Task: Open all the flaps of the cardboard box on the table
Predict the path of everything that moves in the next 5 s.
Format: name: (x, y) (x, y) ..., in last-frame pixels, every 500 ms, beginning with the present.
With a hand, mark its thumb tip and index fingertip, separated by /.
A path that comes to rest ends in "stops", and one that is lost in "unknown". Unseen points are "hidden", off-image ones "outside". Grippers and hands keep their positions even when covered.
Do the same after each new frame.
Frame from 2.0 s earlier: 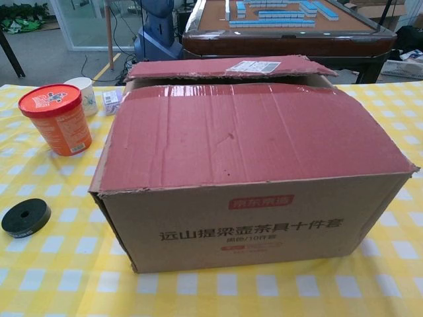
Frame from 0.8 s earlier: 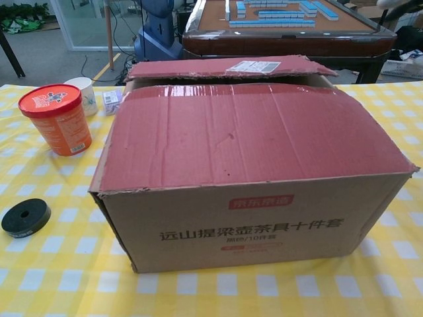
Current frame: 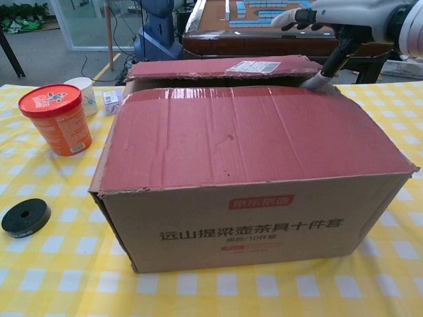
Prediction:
cardboard box with red flaps: (246, 165) (243, 149) (242, 144) (243, 157) (246, 165) (246, 165) (246, 165) (250, 162) (250, 140) (246, 132) (241, 131)
right robot hand: (301, 87)/(272, 24) (290, 31)/(266, 0) outside outside outside (346, 18)/(298, 59) (329, 48)/(291, 83) (357, 28)/(306, 67) (390, 0)/(325, 16) outside outside

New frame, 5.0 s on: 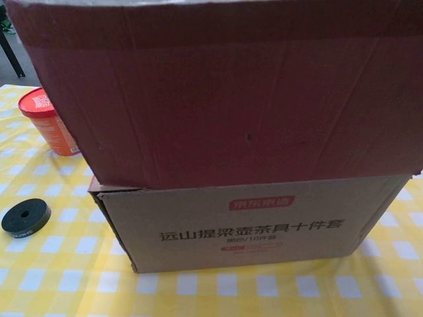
cardboard box with red flaps: (241, 131) (249, 195) stops
left robot hand: outside outside outside outside (12, 40)/(20, 58) (112, 8)/(169, 58) (223, 38)/(248, 79) (266, 69)/(270, 96) (260, 92)/(255, 110) (250, 96)/(243, 110) (240, 94)/(233, 106)
right robot hand: outside (408, 32)/(377, 13) (399, 47)/(357, 51) (369, 81)/(329, 61) (403, 40)/(366, 15) outside outside outside outside outside outside

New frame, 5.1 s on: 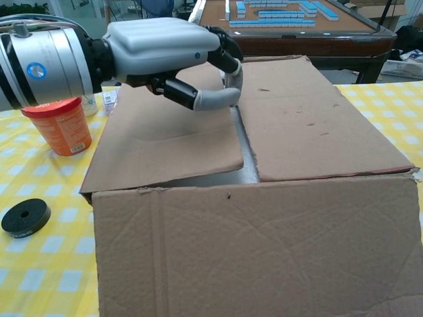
cardboard box with red flaps: (247, 195) (243, 190) (227, 186) (212, 178) (200, 173) (208, 181) (215, 192) stops
left robot hand: (238, 94)/(232, 106) (207, 24)/(206, 52) (145, 0)/(148, 15) (89, 0)/(93, 7) (41, 0)/(47, 6) (10, 0)/(18, 2) outside (0, 10)/(13, 37) (0, 23)/(2, 50) outside (0, 43)/(2, 67)
right robot hand: outside outside outside outside outside outside outside (357, 8)/(288, 38) (252, 47)/(211, 89) (234, 76)/(207, 117) (247, 77)/(223, 120)

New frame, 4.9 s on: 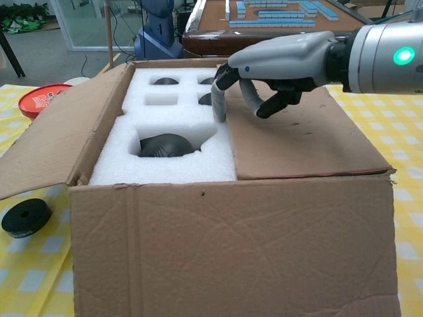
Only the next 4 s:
cardboard box with red flaps: (215, 192) (224, 191) (227, 187) (235, 178) (238, 178) (235, 182) (229, 190) (226, 192) (226, 192)
left robot hand: (0, 43)/(3, 67) (0, 42)/(2, 67) (0, 38)/(7, 62) (0, 28)/(12, 54) (2, 23)/(19, 49) (7, 24)/(26, 50) (8, 24)/(23, 49) (0, 23)/(5, 48) outside
right robot hand: (244, 79)/(220, 122) (262, 59)/(236, 105) (298, 9)/(262, 56) (334, 0)/(295, 19) outside outside outside outside outside

